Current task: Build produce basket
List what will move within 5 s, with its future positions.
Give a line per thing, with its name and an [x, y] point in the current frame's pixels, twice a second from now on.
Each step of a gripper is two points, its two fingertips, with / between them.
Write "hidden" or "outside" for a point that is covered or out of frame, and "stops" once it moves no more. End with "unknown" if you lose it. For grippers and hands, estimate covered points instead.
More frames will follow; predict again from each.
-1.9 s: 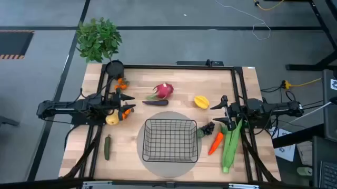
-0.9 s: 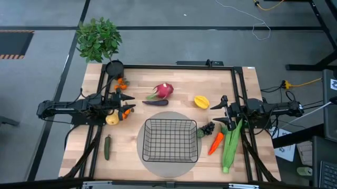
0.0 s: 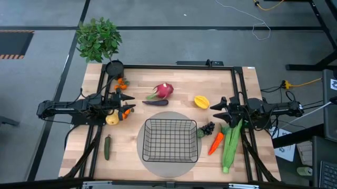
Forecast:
robot's left gripper: [135, 99]/[136, 105] [135, 99]/[136, 105] [135, 99]/[136, 105] [135, 98]/[136, 104] [134, 95]/[136, 100] [132, 90]/[134, 95] [135, 102]/[134, 107] [135, 99]/[135, 104] [135, 97]/[135, 102] [133, 93]/[134, 98] [133, 92]/[134, 96]
robot's right gripper: [213, 115]/[210, 108] [212, 114]/[210, 108] [212, 117]/[210, 110] [212, 114]/[210, 108] [212, 106]/[211, 102] [211, 105]/[210, 100] [239, 116]/[228, 107] [211, 130]/[213, 123] [208, 136]/[209, 127] [204, 136]/[206, 127] [203, 136]/[205, 129]

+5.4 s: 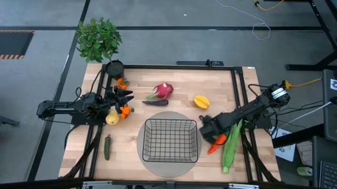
dark grape bunch: hidden hidden [179, 138] [168, 144] stops
robot's left gripper: [133, 92]/[134, 96] [133, 93]/[134, 97] [134, 96]/[134, 101] [134, 96]/[134, 101] [134, 96]/[134, 101] [134, 96]/[134, 101] [134, 96]/[135, 101] [126, 92]/[124, 97] [115, 98]/[119, 102] [121, 104]/[123, 109] [125, 104]/[130, 110]
robot's right gripper: [216, 128]/[217, 127] [195, 120]/[195, 118] [181, 131]/[182, 119] [200, 100]/[207, 93] [200, 100]/[205, 95] [197, 100]/[203, 95] [195, 99]/[200, 94] [190, 100]/[195, 93] [193, 103]/[197, 95] stops

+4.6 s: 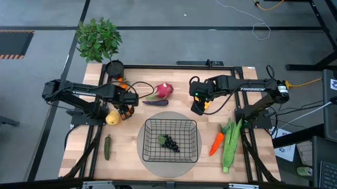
orange tangerine cluster: [126, 111] [125, 111] [122, 111] [121, 111] hidden hidden hidden [156, 132] stops
robot's left gripper: [123, 104]/[126, 109] [125, 103]/[130, 110] [121, 105]/[126, 113] [121, 108]/[124, 112] [120, 100]/[123, 104] [152, 112]/[153, 117] [160, 119]/[160, 131] [133, 92]/[139, 102] [116, 83]/[126, 89] [117, 86]/[126, 90] [117, 82]/[126, 85]

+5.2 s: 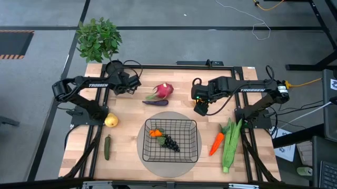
orange tangerine cluster: hidden hidden hidden hidden [168, 119] [182, 143] [184, 148] stops
robot's left gripper: [117, 82]/[125, 85] [123, 85]/[125, 86] [127, 88]/[127, 88] [140, 88]/[140, 88] [163, 122]/[163, 122] [175, 128]/[175, 132] [155, 120]/[155, 125] [111, 116]/[113, 119] [102, 121]/[105, 124] [103, 122]/[106, 125] [114, 122]/[117, 125]
robot's right gripper: [200, 104]/[204, 97] [200, 104]/[204, 97] [200, 104]/[204, 97] [202, 104]/[206, 97] [206, 104]/[211, 97] stops

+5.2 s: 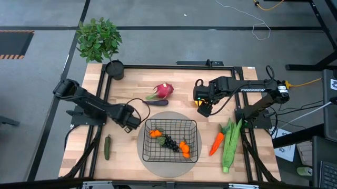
robot's left gripper: [119, 118]/[122, 121] [107, 122]/[110, 125] [115, 118]/[117, 121] [121, 114]/[124, 118] [111, 114]/[113, 116] [129, 108]/[130, 110] [132, 107]/[134, 109] [125, 107]/[129, 110] [120, 106]/[125, 109] [117, 109]/[123, 112] [124, 103]/[129, 105]

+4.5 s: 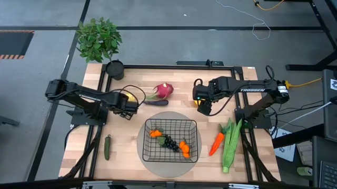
yellow pear: [129, 98] [130, 97] [131, 97] [133, 96] [134, 97] [136, 101] [137, 105] [144, 115] [149, 119] [144, 119] [144, 119]
robot's left gripper: [117, 109]/[123, 112] [124, 103]/[129, 105] [127, 103]/[132, 106] [129, 105]/[129, 105] [129, 104]/[129, 104] [131, 103]/[131, 103] [139, 100]/[139, 100] [147, 98]/[147, 98] [148, 98]/[148, 98] [147, 101]/[147, 101] [145, 101]/[145, 101]

